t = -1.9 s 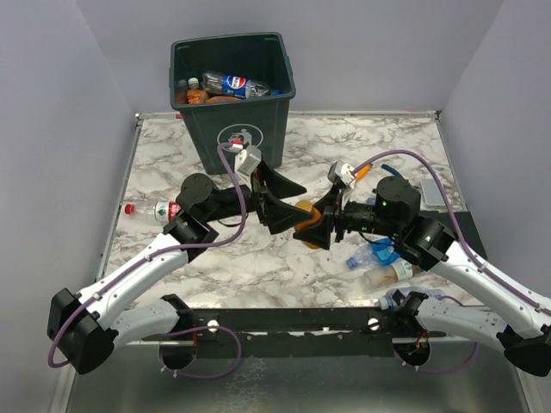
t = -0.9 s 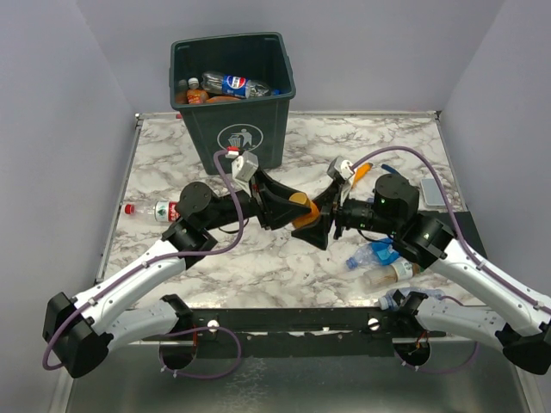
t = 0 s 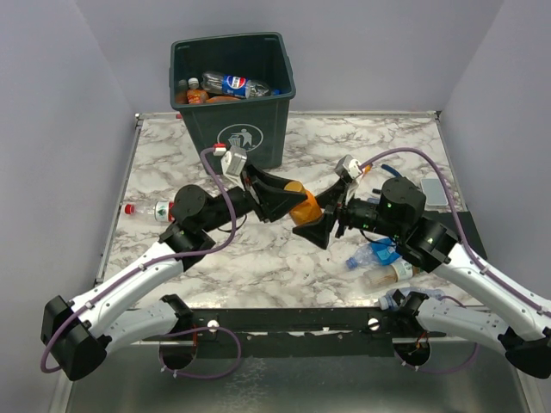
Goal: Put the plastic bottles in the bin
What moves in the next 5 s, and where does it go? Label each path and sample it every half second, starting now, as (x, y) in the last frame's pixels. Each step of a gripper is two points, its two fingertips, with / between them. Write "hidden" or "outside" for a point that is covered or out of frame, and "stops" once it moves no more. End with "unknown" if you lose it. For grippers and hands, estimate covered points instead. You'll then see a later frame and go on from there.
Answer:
orange juice bottle: (302, 203) (281, 108) (236, 95) (209, 88) (202, 87) (196, 86) stops
clear bottle with red cap: (158, 211) (158, 211) (158, 211) (158, 211) (158, 211) (158, 211) (158, 211) (158, 211) (158, 211) (181, 164) (244, 138)
robot's left gripper: (301, 183)/(306, 192) (265, 84)/(280, 88) (178, 39)/(191, 32) (190, 64)/(212, 55) (164, 72)/(197, 55) (158, 171)/(182, 147) (170, 222)/(187, 197) (165, 234)/(172, 207) (171, 229)/(175, 213) (165, 177)/(177, 164) (247, 152)/(259, 158)
robot's right gripper: (293, 228)/(307, 203) (319, 220)/(336, 192) (323, 220)/(346, 203) (328, 216)/(351, 200) (320, 215)/(345, 200) (298, 219)/(321, 204) (302, 219)/(323, 204) (305, 223)/(326, 209) (307, 224)/(328, 209) (299, 221)/(321, 208) (295, 222)/(312, 203)

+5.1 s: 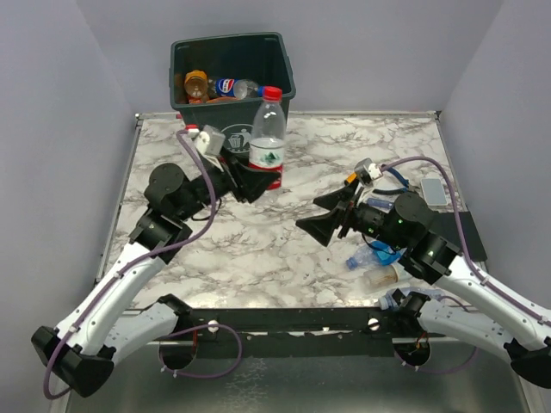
clear bottle with red cap: (268, 143) (302, 170) (318, 180) (319, 182) (326, 194) (323, 198) (324, 197) (320, 193) (306, 160) (239, 59) (257, 53)
robot's left gripper: (268, 162)/(279, 172) (303, 191)/(309, 206) (314, 197)/(320, 212) (305, 187)/(320, 216) (279, 144)/(304, 170) (328, 149)/(345, 167) (330, 157)/(343, 171) (331, 162)/(338, 168) (301, 117)/(312, 123) (213, 18)/(228, 17) (229, 17)/(241, 14)
robot's right gripper: (297, 221)/(312, 200) (311, 203)/(326, 180) (300, 187)/(316, 173) (298, 191)/(306, 182) (311, 204)/(320, 192) (305, 213)/(314, 201) (308, 207)/(317, 196) (301, 213)/(322, 190) (320, 201)/(341, 173) (329, 209)/(353, 189) (341, 210)/(366, 193)

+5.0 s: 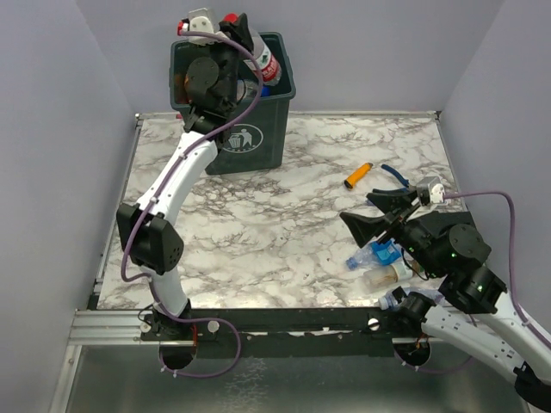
clear bottle with red cap: (257, 53) (246, 71) (241, 80) (240, 81) (237, 83) (234, 83) (234, 83) (234, 83) (235, 83) stops
robot's left gripper: (228, 16)/(240, 13) (238, 51)/(249, 49) (214, 61)/(241, 53) (209, 41)/(241, 31) (204, 83)/(237, 75) (215, 84)/(233, 78) (223, 84)/(234, 81) (220, 68)/(230, 64) (199, 50)/(208, 45) (210, 71)/(236, 58) (195, 45)/(230, 33)

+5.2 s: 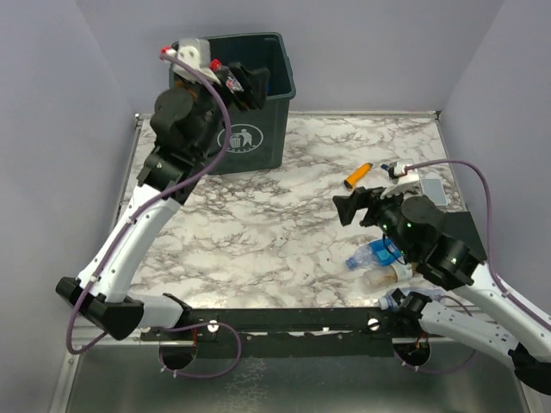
crumpled bottle with blue label: (379, 253) (379, 253) (379, 253) (379, 252) (380, 251) (376, 247) (358, 244) (335, 243) (306, 247) (298, 248) (298, 244)
robot's left gripper: (225, 67)/(262, 66) (268, 182)/(294, 195) (317, 235)/(336, 259) (349, 252)/(357, 279) (351, 248)/(358, 268) (349, 247)/(352, 253) (327, 237)/(331, 243) (304, 238)/(306, 246) (278, 233)/(279, 240) (275, 232)/(275, 232) (274, 214)/(296, 238)
robot's right gripper: (335, 195)/(366, 189) (353, 197)/(381, 210) (364, 198)/(388, 215) (375, 194)/(398, 210) (376, 194)/(400, 209) (377, 194)/(401, 209) (379, 191)/(404, 204) (338, 191)/(366, 190) (311, 234)/(327, 225) (306, 229)/(322, 220) (305, 226)/(325, 221)

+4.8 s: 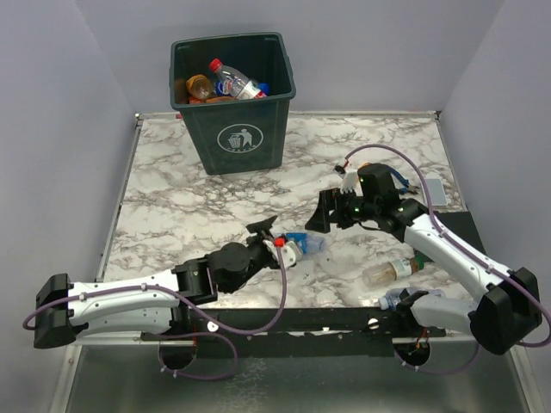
crumpled bottle with blue label: (298, 244) (298, 244) (298, 246) (304, 263) (302, 262) (305, 247) (317, 211) (318, 207) (316, 204) (280, 105) (249, 48)
robot's left gripper: (277, 218)/(292, 239) (248, 229)/(277, 231) (255, 241)/(273, 233) (272, 239)/(289, 233) (268, 232)/(287, 227) (257, 212)/(282, 205) (278, 154)/(301, 153) (315, 171)/(324, 172) (312, 168)/(319, 169) (252, 64)/(264, 63) (226, 18)/(238, 13)
robot's right gripper: (306, 226)/(326, 220) (299, 226)/(320, 223) (298, 241)/(314, 241) (297, 255)/(316, 256) (300, 260)/(309, 260) (307, 242)/(307, 242) (323, 209)/(323, 209) (323, 204)/(324, 203) (313, 210)/(335, 196) (337, 195)/(358, 175) (336, 208)/(359, 195)

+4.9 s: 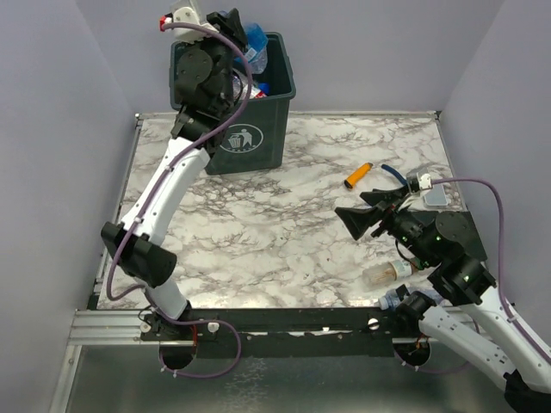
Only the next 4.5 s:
clear bottle with red cap: (239, 83) (238, 87) (238, 89) hidden hidden hidden (214, 103) stops
crumpled bottle with blue label: (248, 45) (257, 67) (256, 82) (249, 88) (258, 89) stops
dark green bin: (232, 103) (230, 103) (222, 105) (212, 107) stops
Pepsi bottle: (235, 89) (234, 89) (233, 89) hidden hidden hidden (224, 94) stops
robot's left gripper: (220, 14)/(232, 9) (247, 47)/(257, 43) (212, 55)/(222, 49) (226, 40)/(241, 34) (226, 43)/(241, 36) (246, 62)/(270, 59) (290, 160)/(318, 173) (320, 220)/(341, 243) (359, 238)/(369, 269) (371, 250)/(377, 280)
robot's right gripper: (337, 206)/(360, 193) (341, 209)/(364, 198) (339, 208)/(364, 198) (338, 207)/(364, 197) (337, 206)/(364, 197) (355, 189)/(386, 191) (347, 193)/(375, 203) (357, 187)/(381, 201) (371, 186)/(395, 199) (372, 187)/(396, 200)

